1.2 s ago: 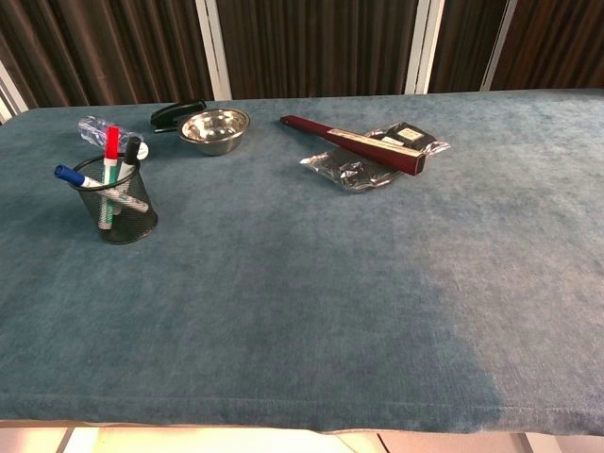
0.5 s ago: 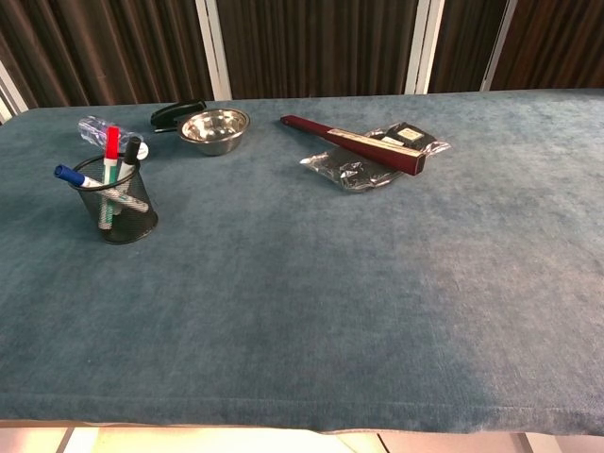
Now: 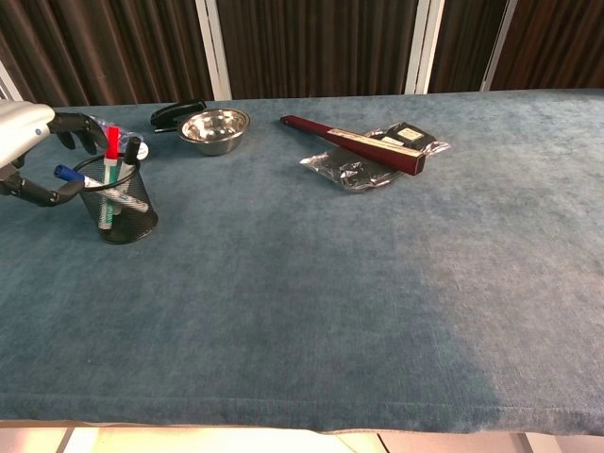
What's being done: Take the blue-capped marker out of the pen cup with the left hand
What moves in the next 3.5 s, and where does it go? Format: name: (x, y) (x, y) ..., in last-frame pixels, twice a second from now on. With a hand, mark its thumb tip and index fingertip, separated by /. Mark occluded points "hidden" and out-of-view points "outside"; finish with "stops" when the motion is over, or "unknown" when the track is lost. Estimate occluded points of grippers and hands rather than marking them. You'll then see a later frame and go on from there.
blue-capped marker: (101, 190) (97, 189) (90, 182) (103, 154) (202, 136) (250, 187) (262, 243) (272, 260)
red-capped marker: (109, 176) (100, 177) (91, 180) (86, 190) (81, 184) stops
black-capped marker: (125, 176) (112, 171) (98, 168) (91, 170) stops
left robot hand: (84, 183)/(107, 147) (79, 180)/(89, 165) (75, 170)/(75, 164) (82, 137)/(86, 130) (190, 118)/(192, 108) (229, 145)/(242, 100) (209, 149)/(241, 50) outside

